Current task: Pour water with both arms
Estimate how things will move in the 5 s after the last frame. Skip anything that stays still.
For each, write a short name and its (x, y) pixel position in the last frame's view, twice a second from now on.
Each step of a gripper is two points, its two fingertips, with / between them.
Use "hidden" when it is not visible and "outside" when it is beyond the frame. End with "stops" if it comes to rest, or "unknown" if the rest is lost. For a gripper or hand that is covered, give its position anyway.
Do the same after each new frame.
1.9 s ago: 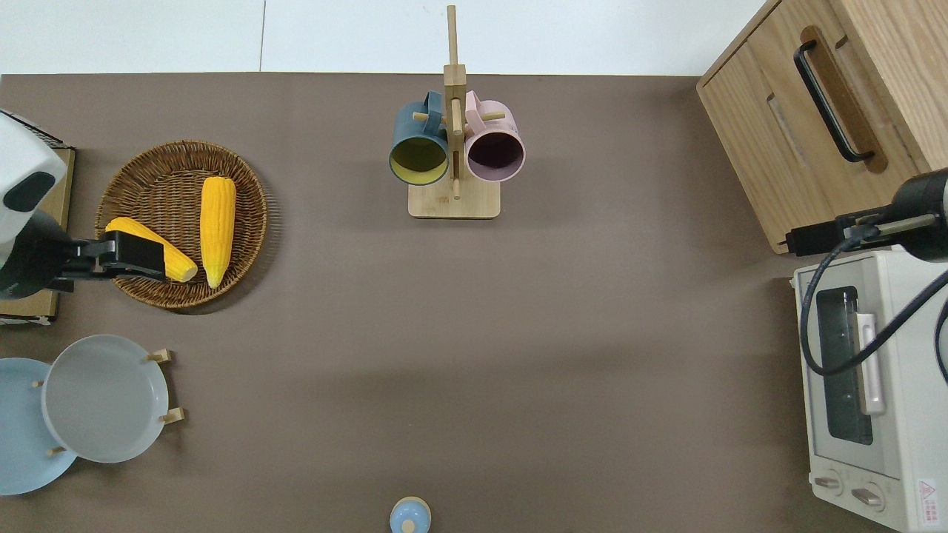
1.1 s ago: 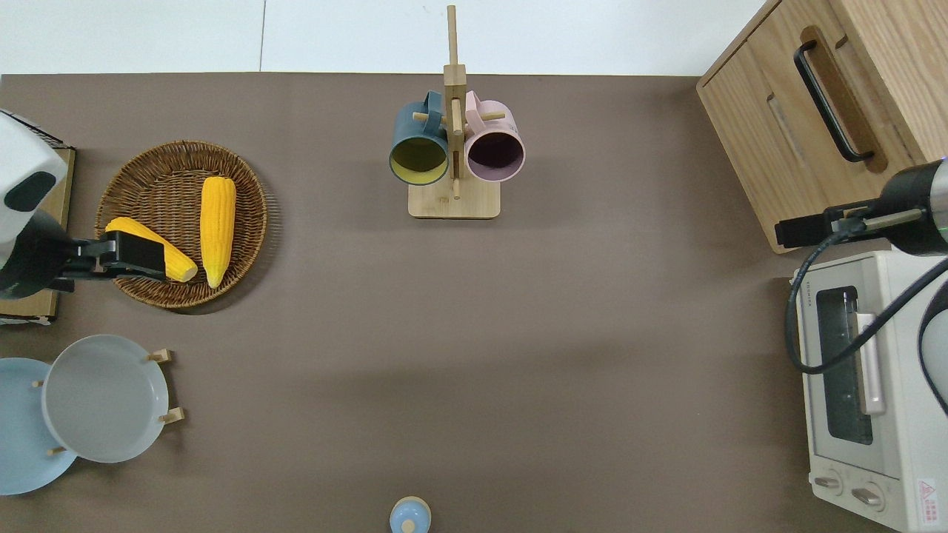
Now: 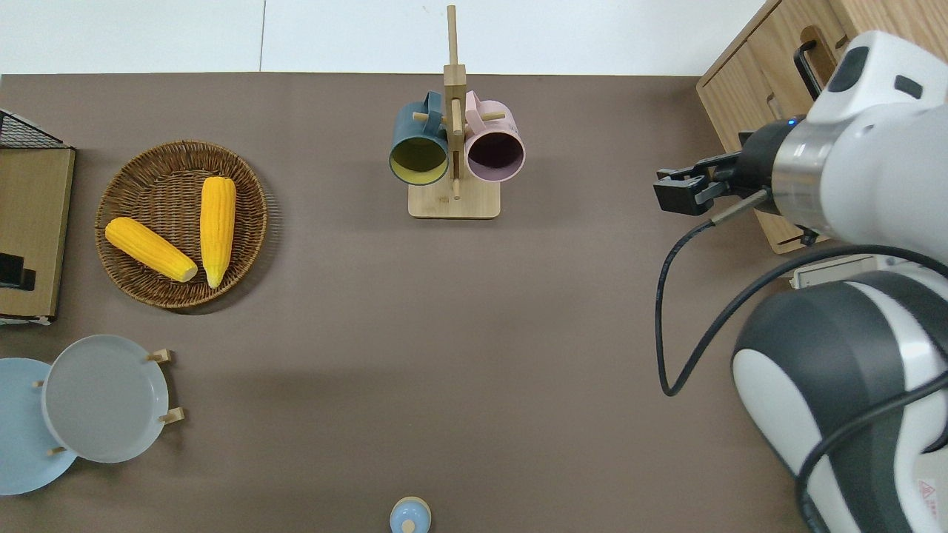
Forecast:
right gripper: (659, 203)/(658, 175) (616, 199)/(620, 174) (573, 195)/(582, 173) (536, 192)/(549, 172) (518, 189)/(536, 172) (501, 185)/(523, 173) (490, 181)/(516, 172) (490, 175)/(518, 170) (491, 169)/(520, 169) (494, 164)/(523, 168) (496, 161)/(524, 169)

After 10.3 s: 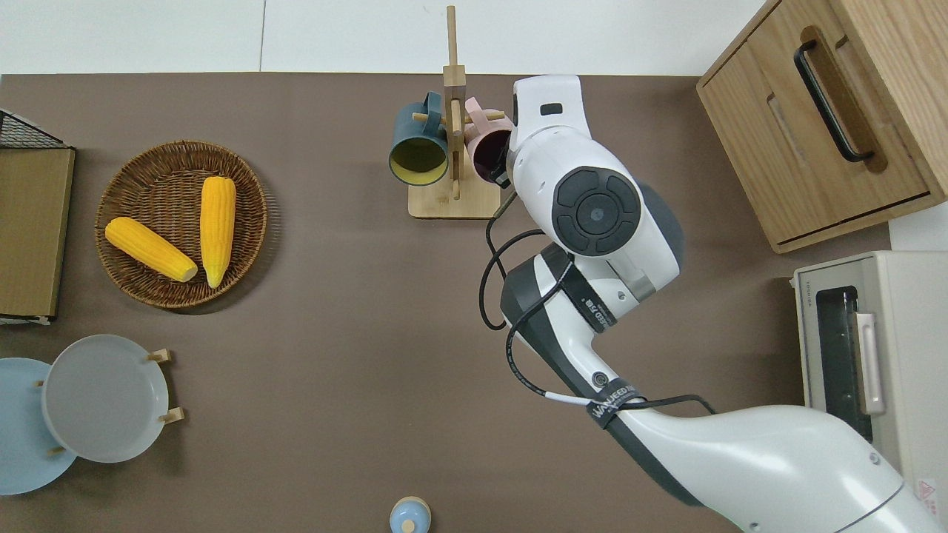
pink mug: (496, 145) (498, 145) (501, 144) (503, 143) (504, 141) (514, 137) (533, 136) (567, 135) (612, 135) (616, 165) (580, 202)
right gripper: (510, 164)/(520, 172) (512, 163)/(522, 171) (514, 162)/(524, 170) (516, 161)/(526, 168) (518, 159)/(528, 167) (528, 154)/(538, 161) (549, 151)/(559, 158) (586, 149)/(596, 157) (630, 149)/(640, 156) (634, 176)/(645, 183) (593, 210)/(604, 218)

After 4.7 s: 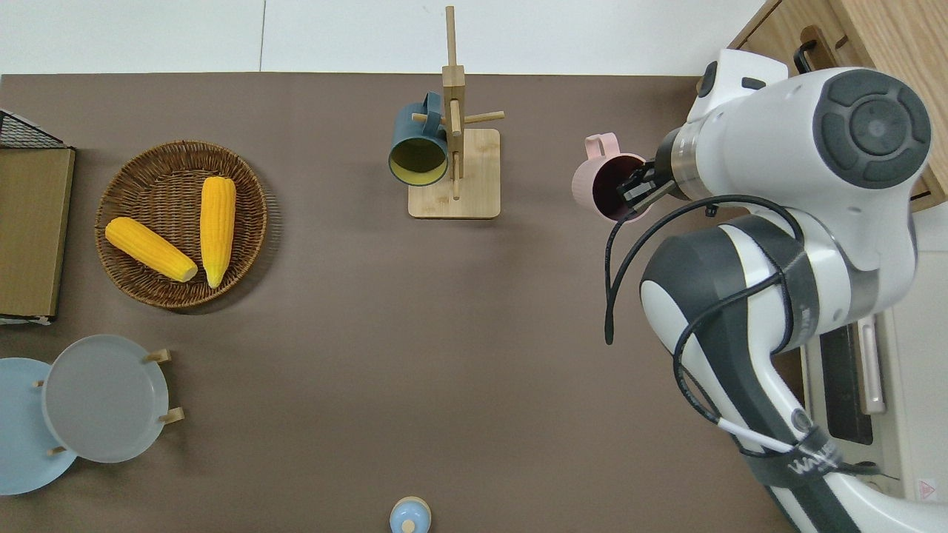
pink mug: (612, 184) (551, 218) (484, 246) (424, 279) (360, 306) (329, 323) stops
white and steel bottle: hidden (5, 268) (33, 296) (69, 308) (104, 333) (123, 350) (144, 357) (147, 358) (147, 358) (148, 359) (160, 360)
left gripper: outside outside (46, 332)/(65, 287) (93, 353)/(118, 310) (130, 377)/(152, 333) (149, 394)/(171, 348) (166, 401)/(189, 356) (169, 401)/(191, 357) (169, 401)/(191, 357) (170, 402)/(192, 357) (182, 404)/(205, 358)
right gripper: (630, 192)/(640, 200) (561, 225)/(573, 232) (492, 247)/(505, 255) (427, 282)/(440, 289) (355, 309)/(368, 315) (320, 328)/(334, 335) (318, 333)/(332, 340) (318, 331)/(331, 338) (314, 326)/(330, 340) (312, 318)/(331, 342) (351, 300)/(370, 326)

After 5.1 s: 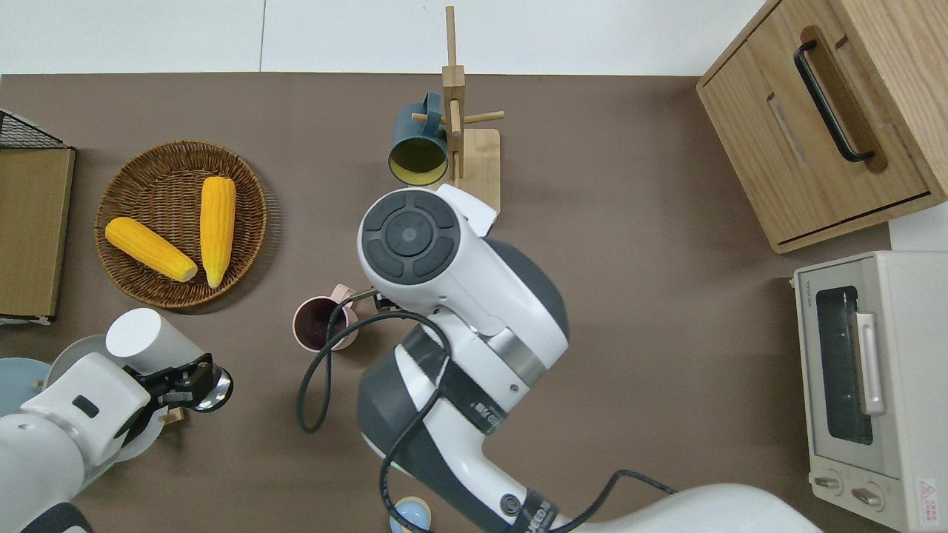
white and steel bottle: (167, 360) (195, 367) (227, 380) (267, 390) (290, 395) (290, 394) (297, 390) (298, 387) (301, 383) stops
left gripper: (190, 404)/(212, 358) (214, 412)/(239, 369) (237, 422)/(268, 385) (266, 428)/(304, 399) (281, 427)/(324, 407) (280, 421)/(323, 404) (286, 414)/(329, 398) (286, 408)/(330, 394) (287, 400)/(333, 392) (286, 390)/(335, 385) (284, 386)/(334, 382)
right gripper: (376, 293)/(394, 318) (519, 249)/(531, 275) (641, 225)/(647, 246) (734, 211)/(737, 231) (788, 213)/(789, 235) (780, 216)/(782, 240) stops

